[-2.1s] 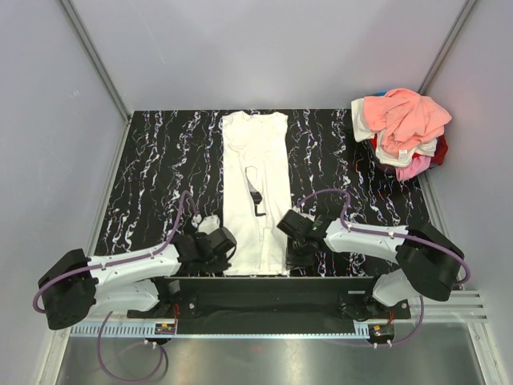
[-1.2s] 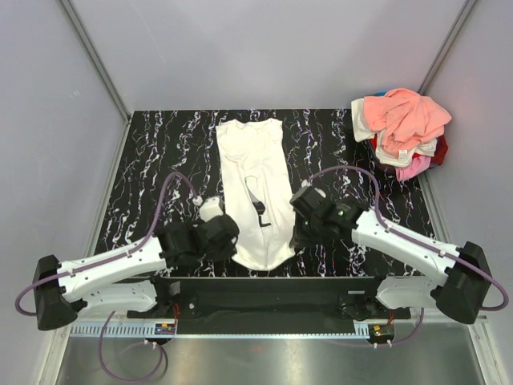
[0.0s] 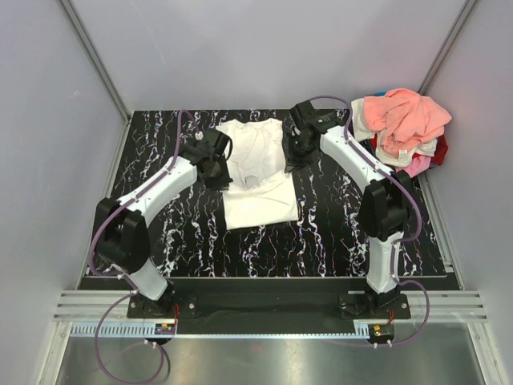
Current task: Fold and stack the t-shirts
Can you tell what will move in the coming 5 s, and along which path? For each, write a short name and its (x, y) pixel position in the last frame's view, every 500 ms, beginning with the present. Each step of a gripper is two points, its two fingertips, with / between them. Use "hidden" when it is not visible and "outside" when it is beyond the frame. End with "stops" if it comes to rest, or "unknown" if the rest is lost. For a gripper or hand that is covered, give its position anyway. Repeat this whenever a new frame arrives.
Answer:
white t-shirt: (256, 175) (256, 175) (256, 174) (256, 174) (256, 174) (256, 175) (257, 183) (266, 207) (266, 192) (267, 186) (267, 178)
robot's left gripper: (226, 188)/(226, 188) (225, 185)/(227, 185) (204, 171)/(217, 166) (210, 224)/(224, 218) (220, 227)/(232, 222) (231, 223)/(231, 223) (233, 231)/(233, 231) (231, 256)/(231, 256) (228, 208)/(228, 208) (227, 164)/(228, 163) (210, 188)/(231, 176)
robot's right gripper: (287, 172)/(287, 172) (284, 173)/(289, 174) (293, 158)/(311, 164) (296, 211)/(310, 218) (292, 215)/(301, 220) (295, 215)/(295, 215) (302, 224)/(302, 224) (313, 250)/(313, 250) (309, 201)/(309, 201) (303, 151)/(303, 151) (297, 172)/(318, 182)

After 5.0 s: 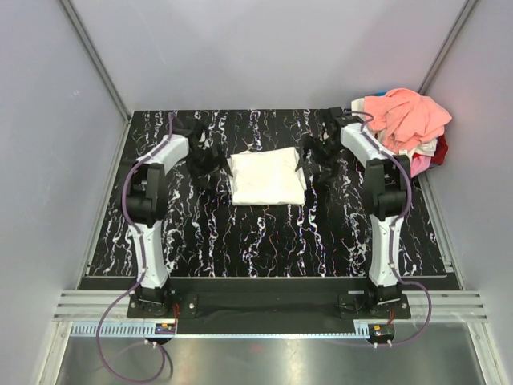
white t-shirt: (267, 177) (267, 177) (255, 171) (198, 144) (183, 140) (183, 140) (176, 140) (163, 142) stops
robot's left gripper: (211, 187)/(231, 176) (225, 180)/(240, 173) (233, 166)/(233, 166) (153, 133)/(162, 132) (139, 114)/(163, 108) (182, 144)/(199, 133) (162, 161)/(178, 153) (151, 163)/(168, 155) (151, 137)/(170, 127) (238, 158)/(261, 163) (192, 200)/(218, 208)
robot's right gripper: (297, 170)/(318, 180) (302, 192)/(324, 201) (308, 229)/(329, 238) (310, 237)/(329, 245) (310, 241)/(328, 250) (312, 244)/(330, 253) (312, 246)/(330, 254) (311, 244)/(329, 252) (312, 245)/(330, 253) (314, 240)/(332, 248) (318, 232)/(335, 241)

